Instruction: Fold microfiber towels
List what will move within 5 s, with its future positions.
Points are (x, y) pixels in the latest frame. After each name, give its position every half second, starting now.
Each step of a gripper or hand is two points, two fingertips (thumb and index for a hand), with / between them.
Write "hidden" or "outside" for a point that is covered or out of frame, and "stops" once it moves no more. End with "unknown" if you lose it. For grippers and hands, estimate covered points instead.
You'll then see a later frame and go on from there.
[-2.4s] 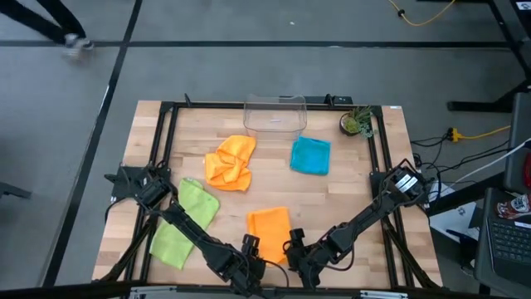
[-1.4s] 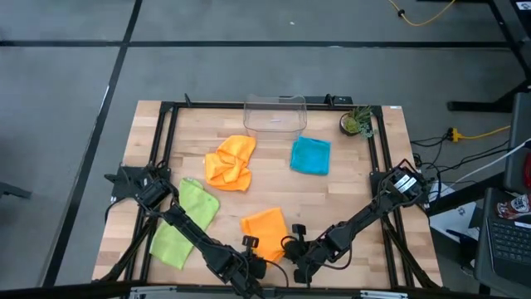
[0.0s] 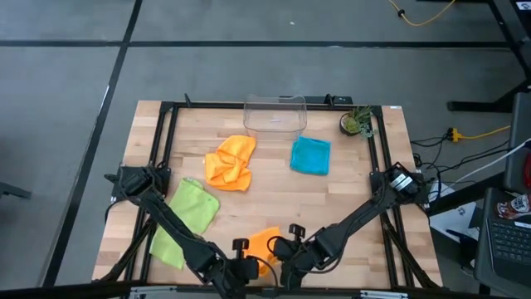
folded orange towel with white tag: (263, 251) (256, 247) (252, 244) (250, 243) (249, 243) (248, 242) (248, 239) (249, 236) (265, 221) (293, 210) (295, 209)
robot's left gripper: (256, 272)/(256, 272) (249, 258)/(249, 258) (241, 249)/(241, 249) (240, 245)/(240, 247) (235, 235)/(237, 241) (231, 238)/(234, 244) (236, 226)/(239, 232) (239, 220)/(242, 226) (238, 221)/(241, 227) (241, 215)/(244, 221) (250, 211)/(254, 216)
robot's right gripper: (280, 257)/(280, 256) (273, 242)/(273, 241) (268, 235)/(268, 234) (264, 236)/(267, 226) (256, 237)/(259, 225) (264, 254)/(265, 241) (253, 253)/(254, 241) (258, 234)/(260, 223) (279, 222)/(279, 211) (311, 209)/(315, 199) (324, 196)/(329, 188)

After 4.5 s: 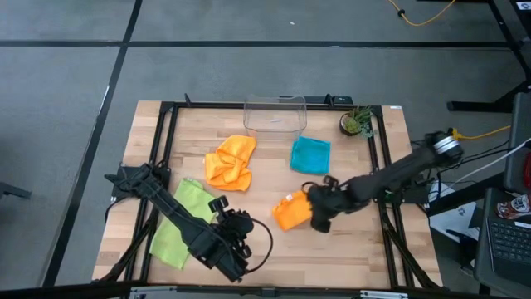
robot's left gripper: (241, 215)/(244, 221) (250, 211)/(254, 216) (294, 178)/(296, 184) (289, 166)/(289, 171) (276, 157)/(275, 162) (290, 158)/(289, 166) (301, 160)/(300, 172) (299, 161)/(297, 172) (300, 163)/(298, 174) (295, 165)/(293, 175) (294, 173)/(294, 174)
robot's right gripper: (311, 209)/(315, 199) (324, 196)/(329, 188) (322, 189)/(328, 182) (327, 176)/(334, 170) (327, 168)/(335, 163) (326, 167)/(335, 162) (326, 168)/(333, 161) (320, 178)/(324, 169) (320, 180)/(323, 171) (319, 180)/(323, 171) (320, 182)/(321, 180)

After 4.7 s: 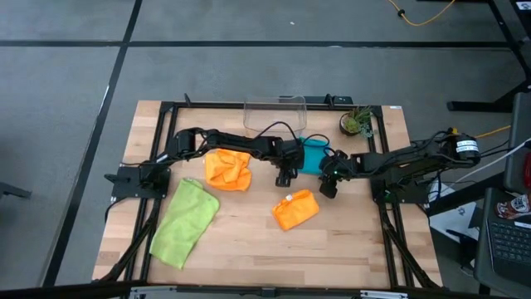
blue towel: (311, 156) (309, 161) (308, 167) (306, 172) (305, 177) (304, 185) (303, 195) (303, 201) (300, 194) (302, 198) (301, 203)
robot's left gripper: (295, 166)/(293, 175) (290, 178)/(290, 178) (287, 183)/(287, 183) (287, 176)/(287, 176) (287, 183)/(287, 183) (288, 187)/(288, 187) (288, 212)/(288, 212) (292, 218)/(292, 218) (292, 213)/(292, 213) (291, 217)/(291, 217) (290, 227)/(290, 227)
robot's right gripper: (320, 180)/(323, 172) (320, 187)/(320, 187) (312, 187)/(312, 187) (318, 181)/(318, 180) (315, 185)/(315, 185) (310, 183)/(310, 183) (318, 201)/(318, 201) (320, 206)/(320, 206) (311, 188)/(312, 187) (314, 195)/(314, 195) (318, 210)/(318, 210)

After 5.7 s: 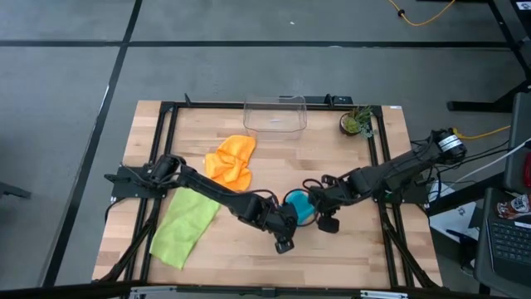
blue towel: (299, 207) (295, 205) (295, 206) (294, 207) (294, 208) (292, 210) (289, 213) stops
robot's left gripper: (288, 228)/(288, 228) (280, 218)/(280, 218) (279, 219)/(280, 220) (279, 215)/(282, 219) (274, 209)/(277, 213) (275, 210)/(278, 213) (267, 201)/(270, 205) (265, 200)/(268, 203) (264, 199)/(267, 203) (270, 209)/(273, 213) (284, 225)/(287, 229)
robot's right gripper: (316, 209)/(316, 209) (304, 199)/(304, 198) (303, 201)/(303, 196) (301, 196)/(302, 186) (301, 193)/(303, 184) (299, 208)/(301, 199) (288, 212)/(290, 202) (279, 223)/(280, 214) (276, 212)/(277, 202) (303, 220)/(302, 210) (309, 224)/(306, 214)

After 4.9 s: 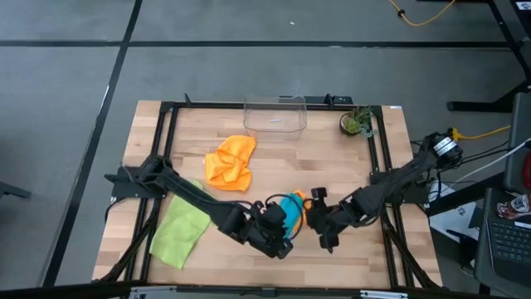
folded orange towel with white tag: (294, 209) (294, 209) (294, 209) (294, 209) (294, 209) (294, 208) (291, 207) (289, 205) (287, 203) stops
blue towel: (288, 216) (288, 215) (288, 214) (288, 213) (288, 213) (286, 213) (284, 212) (282, 210) (281, 207) (280, 204) (279, 201)
robot's left gripper: (285, 226)/(288, 230) (277, 215)/(281, 217) (274, 215)/(278, 218) (274, 217)/(277, 219) stops
robot's right gripper: (307, 224)/(305, 214) (304, 227)/(300, 219) (300, 223)/(292, 211) (295, 218)/(287, 206) (291, 219)/(284, 209) (289, 218)/(285, 212) (282, 212)/(282, 212) (284, 215)/(283, 214) (282, 206)/(281, 202) (281, 200)/(280, 197) (281, 200)/(279, 192)

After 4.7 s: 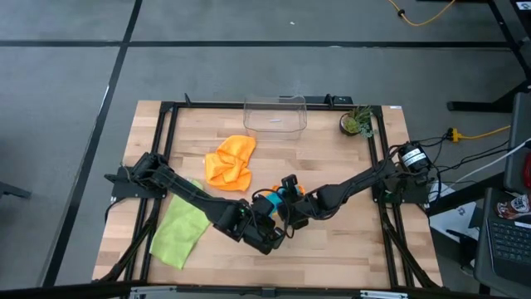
blue towel: (280, 202) (279, 201) (274, 190) (262, 149) (264, 110) (265, 112) (271, 120) (277, 124) stops
human hand: outside outside outside outside outside (290, 285)/(298, 281) (291, 287)/(299, 281) (296, 290)/(303, 282) (298, 291)/(304, 281) (294, 281)/(300, 271) (290, 274)/(296, 264)
robot's left gripper: (271, 219)/(274, 222) (271, 219)/(274, 222) (266, 214)/(269, 217) (252, 180)/(255, 183) (250, 167)/(253, 170) (248, 164)/(250, 167) (247, 164)/(250, 167) (247, 164)/(250, 168) (247, 164)/(250, 168) (248, 159)/(250, 161) (248, 154)/(251, 157)
robot's right gripper: (281, 201)/(279, 195) (280, 200)/(279, 193) (278, 192)/(278, 191) (267, 136)/(267, 135) (270, 106)/(271, 105) (273, 109)/(273, 106) (273, 116)/(273, 112) (281, 125)/(280, 114) (277, 120)/(277, 107) (277, 125)/(276, 114) (276, 125)/(275, 114)

